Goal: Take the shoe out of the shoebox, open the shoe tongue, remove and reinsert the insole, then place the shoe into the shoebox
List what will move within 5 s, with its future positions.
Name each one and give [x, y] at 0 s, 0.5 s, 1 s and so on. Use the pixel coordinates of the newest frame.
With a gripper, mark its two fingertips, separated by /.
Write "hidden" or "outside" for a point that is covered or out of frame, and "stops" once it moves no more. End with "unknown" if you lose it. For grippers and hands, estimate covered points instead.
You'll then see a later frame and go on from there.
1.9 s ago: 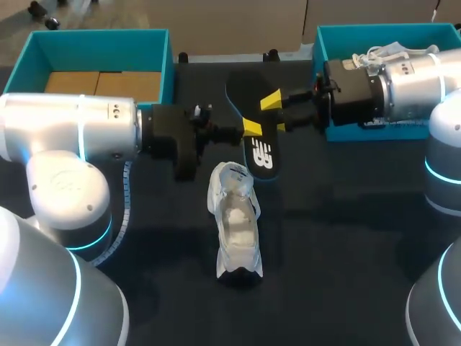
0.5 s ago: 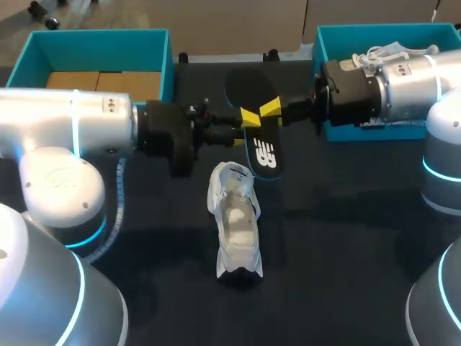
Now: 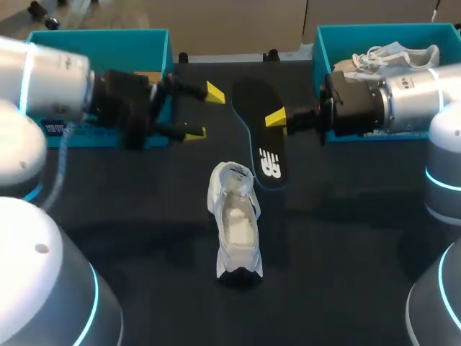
robot's left gripper: [223, 101]/[206, 133] [219, 82]/[190, 111] [229, 58]/[195, 89] [261, 43]/[219, 65] [277, 46]/[230, 56] [279, 52]/[233, 54] [271, 37]/[223, 48] [259, 32]/[214, 56] [236, 38]/[197, 67] [225, 66]/[193, 98] [211, 71]/[193, 111]

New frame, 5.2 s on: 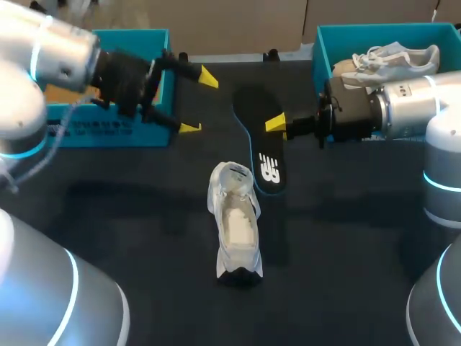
black insole with blue edge: [262, 136] [262, 136] [262, 136] [262, 136] [262, 136] [262, 136] [262, 136] [262, 136] [260, 140] [243, 155] [223, 172]
robot's left gripper: [216, 88]/[200, 126] [223, 96]/[214, 132] [247, 106]/[242, 140] [251, 111]/[249, 129] [259, 112]/[257, 124] [260, 118]/[260, 121] [260, 115]/[259, 122] [261, 116]/[261, 118] [262, 119]/[261, 121] [245, 137]/[244, 139] [226, 152]/[225, 155]
robot's right gripper: [266, 129]/[266, 130] [266, 129]/[266, 130] [266, 129]/[266, 130] [266, 129]/[266, 130] [266, 129]/[266, 130] [266, 129]/[266, 130] [266, 129]/[266, 130] [266, 129]/[266, 130] [267, 128]/[269, 138] [298, 131]/[302, 150] [302, 142]/[305, 150]

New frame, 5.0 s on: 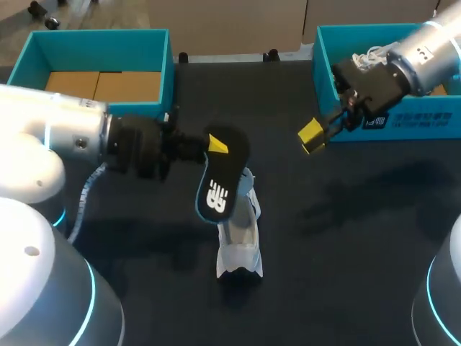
black insole with blue edge: [223, 172] [214, 166] [214, 172] [215, 176] [214, 203] [212, 236] [220, 236] [224, 237] [220, 237] [217, 238] [218, 240]
robot's left gripper: [226, 152]/[225, 155] [220, 148]/[219, 151] [226, 164]/[225, 167] [227, 164]/[226, 167] [228, 211]/[227, 214] [224, 228]/[223, 232] [233, 230]/[232, 233] [240, 231]/[239, 234] [234, 231]/[234, 234] [232, 230]/[232, 233] [231, 238]/[231, 241]
robot's right gripper: [302, 142]/[305, 150] [304, 151]/[304, 142] [301, 175]/[306, 151] [298, 179]/[305, 148] [305, 204]/[305, 167] [301, 220]/[301, 181] [293, 228]/[290, 190] [288, 234]/[285, 195] [278, 241]/[275, 205] [273, 247]/[271, 211] [273, 247]/[271, 211]

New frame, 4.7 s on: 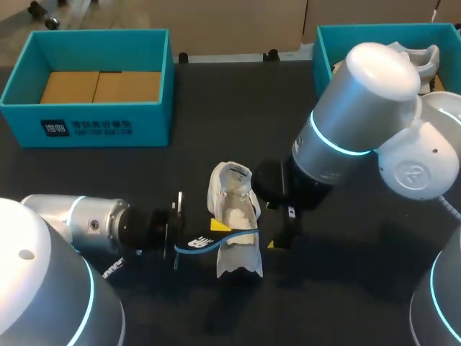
black insole with blue edge: [215, 238] [219, 241] [223, 241] [224, 239] [223, 239] [224, 237] [226, 235] [228, 234] [234, 228] [235, 230] [237, 232]

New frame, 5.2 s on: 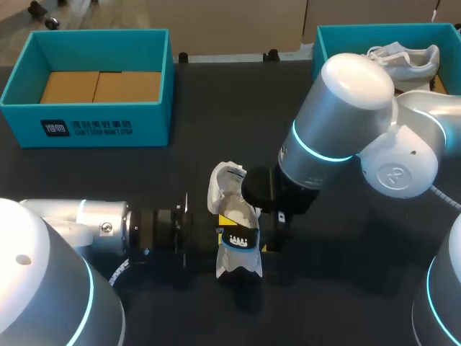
black insole with blue edge: [238, 234] [240, 231] [241, 229] [240, 227] [235, 216] stops
robot's left gripper: [236, 227]/[235, 234] [240, 223]/[239, 234] [247, 225]/[245, 234] [247, 228]/[246, 231] [239, 228]/[239, 230] [240, 223]/[240, 226] [245, 222]/[244, 231] [246, 231]/[245, 234] [244, 228]/[244, 231] [249, 224]/[246, 234] [242, 231]/[241, 234]

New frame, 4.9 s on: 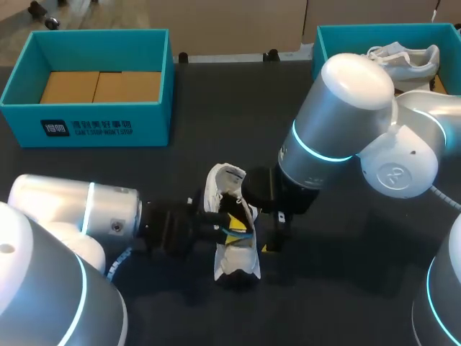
robot's left gripper: [244, 229]/[243, 235] [240, 233]/[239, 235] [248, 220]/[245, 233] [237, 229]/[236, 233] [237, 233]/[237, 235] [236, 220]/[233, 240] [224, 214]/[219, 233] [220, 205]/[212, 220] [226, 195]/[216, 205] [216, 186]/[210, 188] [207, 183]/[206, 183]
robot's right gripper: [267, 250]/[265, 215] [267, 250]/[265, 215] [267, 250]/[265, 215] [267, 250]/[265, 215] [267, 250]/[265, 215] [267, 250]/[265, 215] [267, 250]/[265, 215] [287, 241]/[282, 206] [318, 234]/[308, 200] stops

